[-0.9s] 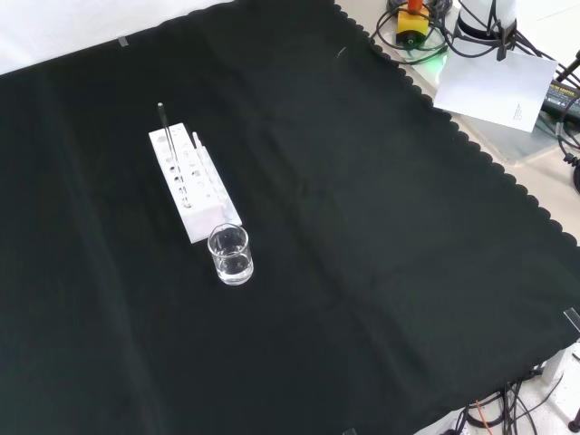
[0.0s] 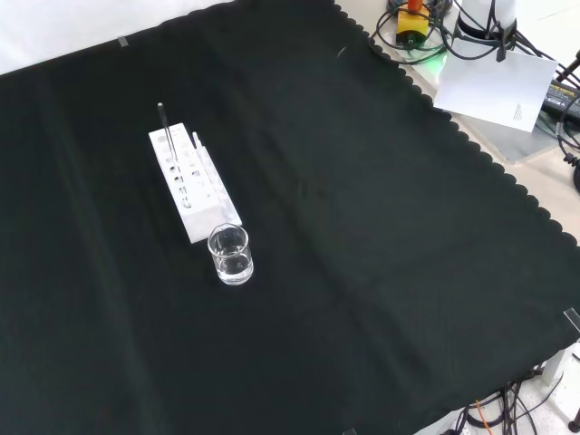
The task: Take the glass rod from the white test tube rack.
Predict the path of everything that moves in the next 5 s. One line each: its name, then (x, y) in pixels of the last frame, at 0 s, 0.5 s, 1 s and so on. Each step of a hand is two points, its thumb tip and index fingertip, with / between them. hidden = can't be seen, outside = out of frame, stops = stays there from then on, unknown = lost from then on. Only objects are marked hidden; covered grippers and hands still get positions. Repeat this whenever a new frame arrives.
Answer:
white five-fingered robot hand: outside outside (230, 21)/(168, 1) (199, 48)/(133, 34) (185, 78)/(123, 69) (179, 97)/(129, 92) (178, 112)/(133, 109) (177, 117)/(145, 118) (174, 116)/(148, 117) (173, 121)/(151, 124) (171, 123)/(156, 125)

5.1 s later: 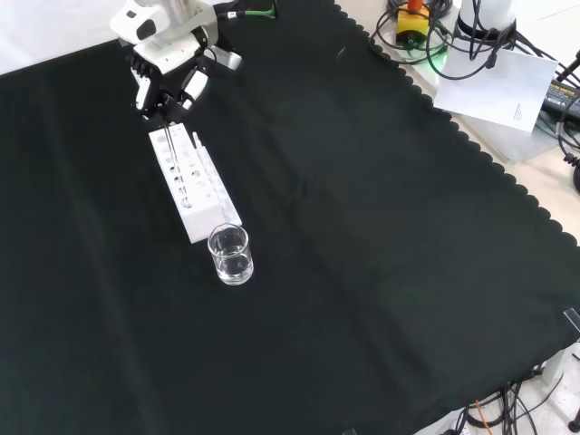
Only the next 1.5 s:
thin glass rod: (173, 155) (172, 148) (172, 129) (172, 115)
white five-fingered robot hand: (171, 123)/(158, 124) (172, 115)/(159, 116) (177, 89)/(162, 91) (181, 70)/(166, 72)

